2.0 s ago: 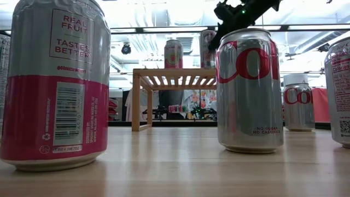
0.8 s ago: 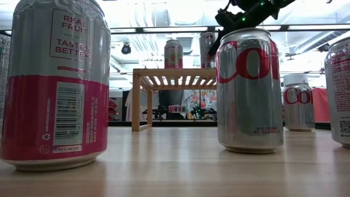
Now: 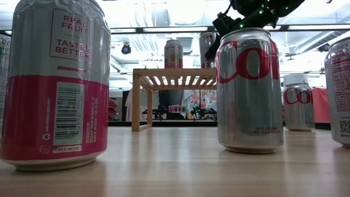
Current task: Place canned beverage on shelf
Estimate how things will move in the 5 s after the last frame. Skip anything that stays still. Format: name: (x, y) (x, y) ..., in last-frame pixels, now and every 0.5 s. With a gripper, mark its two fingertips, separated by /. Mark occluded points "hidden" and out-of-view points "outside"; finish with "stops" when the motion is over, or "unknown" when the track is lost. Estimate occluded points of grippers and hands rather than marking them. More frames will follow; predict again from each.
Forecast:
robot's right gripper: (205, 56)/(205, 56) (200, 62)/(200, 62) (199, 66)/(199, 66) (204, 62)/(204, 62) (204, 67)/(204, 67) stops

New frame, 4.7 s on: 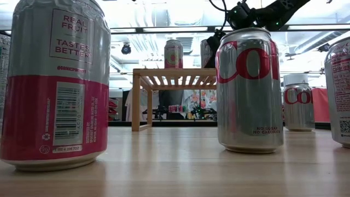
robot's right gripper: (205, 68)/(205, 68) (205, 63)/(205, 63) (222, 26)/(222, 26) (239, 25)/(239, 25) (217, 59)/(217, 59) (211, 66)/(211, 66) (219, 53)/(219, 53) (233, 11)/(233, 11) outside outside (294, 22)/(294, 22)

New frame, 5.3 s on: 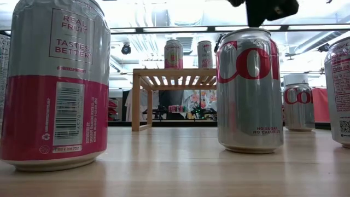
pink and white can: hidden hidden hidden hidden hidden hidden (224, 25) (222, 4) (226, 7) (228, 8) (229, 9)
robot's right gripper: (253, 23)/(255, 25) (233, 37)/(255, 49) (231, 68)/(256, 72) (234, 75)/(259, 78) (237, 88)/(261, 90) (236, 73)/(253, 79) outside/(236, 14) outside/(230, 7) outside/(231, 14) outside/(235, 13) (231, 5)/(237, 17)

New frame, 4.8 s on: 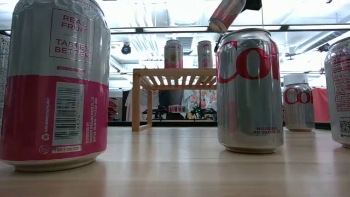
robot's right gripper: (231, 0)/(236, 15) (232, 20)/(239, 30) (241, 43)/(247, 48) (246, 49)/(250, 53) (245, 48)/(250, 53) (244, 48)/(250, 53) (236, 32)/(244, 37) (235, 2)/(238, 7) outside (236, 27)/(236, 27) (239, 44)/(239, 44)

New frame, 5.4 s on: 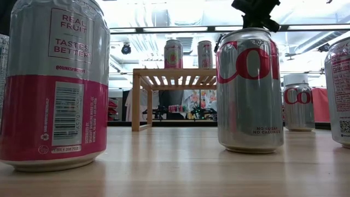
robot's right gripper: (241, 43)/(241, 43) (235, 32)/(235, 32) (243, 19)/(243, 19) (255, 35)/(255, 35) (254, 42)/(254, 42) (243, 19)/(243, 19) (224, 36)/(224, 36) (231, 41)/(231, 41) (235, 42)/(235, 42) (234, 30)/(234, 30) (244, 12)/(244, 12)

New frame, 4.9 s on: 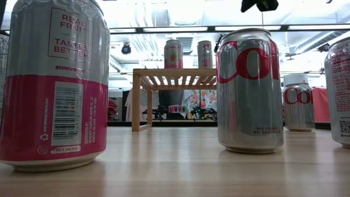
robot's right gripper: (243, 11)/(243, 12) (253, 26)/(253, 26) (260, 41)/(260, 41) (259, 44)/(259, 44) (253, 42)/(253, 42) (255, 39)/(255, 39) (231, 17)/(231, 17) (233, 38)/(233, 38) (233, 44)/(233, 44) (235, 42)/(236, 42) (236, 31)/(236, 31)

